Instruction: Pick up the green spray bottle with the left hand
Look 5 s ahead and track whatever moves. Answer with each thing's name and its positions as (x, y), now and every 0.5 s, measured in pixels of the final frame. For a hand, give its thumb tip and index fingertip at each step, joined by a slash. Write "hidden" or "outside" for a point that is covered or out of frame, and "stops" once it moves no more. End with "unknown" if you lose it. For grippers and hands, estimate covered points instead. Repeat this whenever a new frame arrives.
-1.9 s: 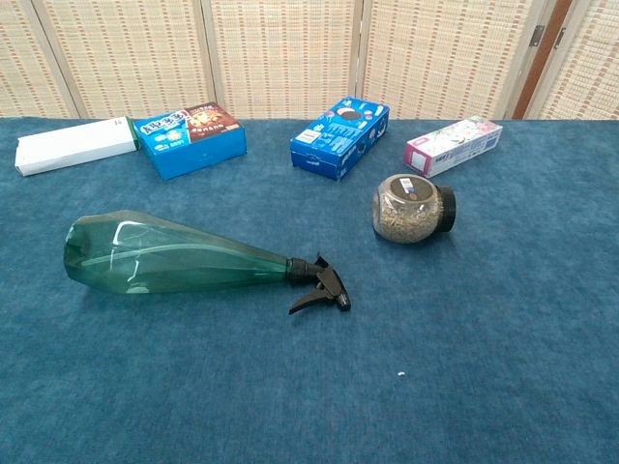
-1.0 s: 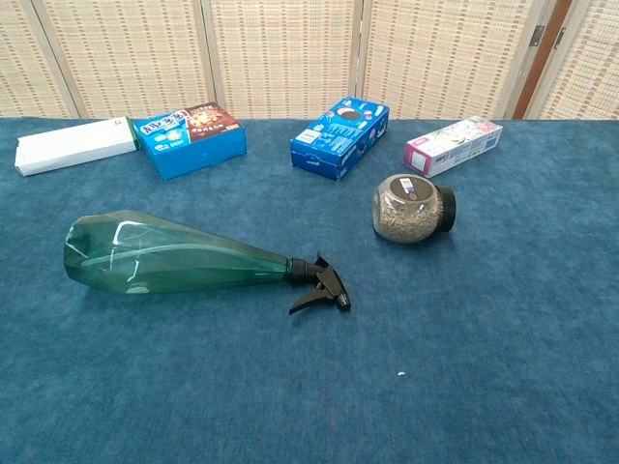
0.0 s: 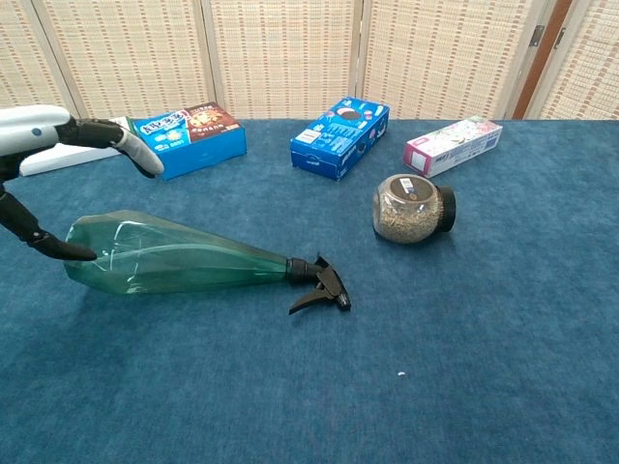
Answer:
green spray bottle: (192, 259) (192, 259) (192, 259) (169, 266) (119, 265) (37, 252) stops
left robot hand: (94, 256)/(160, 171) (137, 276)/(198, 203) (148, 282)/(202, 217) (124, 290)/(177, 229) (75, 291)/(129, 231) (5, 278)/(52, 219) (5, 269)/(67, 194) (20, 268)/(83, 197) (36, 274)/(91, 216) (35, 282)/(88, 227) (45, 289)/(92, 236)

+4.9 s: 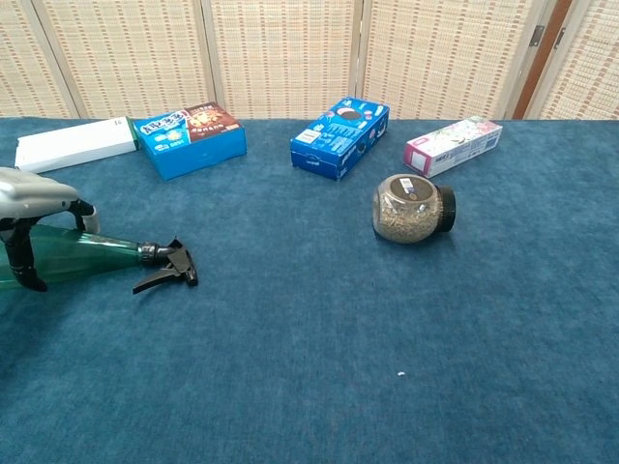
green spray bottle: (34, 254) (34, 255) (55, 238) (62, 207) (38, 158) (15, 143) (6, 186) (4, 206) (4, 217) (4, 226) (3, 230)
left robot hand: (45, 289)/(94, 236) (48, 287)/(87, 237) (64, 268)/(94, 217) (76, 230)/(89, 173) (50, 171)/(51, 121) (28, 133)/(24, 89) outside outside outside outside outside

